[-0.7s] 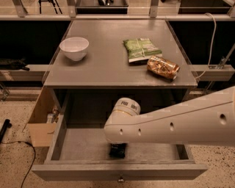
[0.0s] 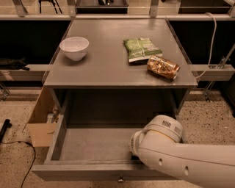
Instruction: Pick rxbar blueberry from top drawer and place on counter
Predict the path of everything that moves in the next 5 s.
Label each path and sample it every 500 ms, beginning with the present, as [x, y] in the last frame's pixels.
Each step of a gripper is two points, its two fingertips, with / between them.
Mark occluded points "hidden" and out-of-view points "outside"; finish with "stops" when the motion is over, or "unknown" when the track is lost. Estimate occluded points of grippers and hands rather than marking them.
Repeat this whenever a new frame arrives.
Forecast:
dark blue rxbar wrapper: [140, 151] [143, 146] [146, 141] [147, 133] [147, 119] [146, 105] [148, 97] [143, 89] [131, 72] [131, 66] [127, 51]
robot gripper with tan fingers: [136, 144]/[144, 145] [138, 139]/[147, 141] [141, 135]/[151, 137] [142, 127]/[153, 129] [142, 112]/[153, 115] [141, 97]/[153, 100] [144, 88]/[156, 91] [139, 80]/[151, 83] [127, 62]/[140, 64] [126, 56]/[140, 59] [123, 43]/[136, 45]

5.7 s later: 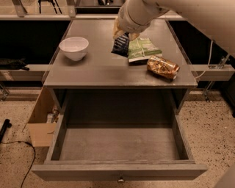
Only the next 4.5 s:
dark blue rxbar wrapper: [121, 44] [121, 46] [120, 48] [119, 52] [120, 57] [119, 62] [118, 64] [118, 64] [112, 65] [112, 68]
robot gripper with tan fingers: [116, 37]/[130, 38] [115, 38]/[130, 40] [114, 41]/[129, 42] [114, 45]/[129, 46] [115, 50]/[129, 52] [113, 56]/[128, 56] [112, 57]/[127, 58] [112, 58]/[127, 58] [106, 58]/[121, 59] [96, 55]/[133, 58]

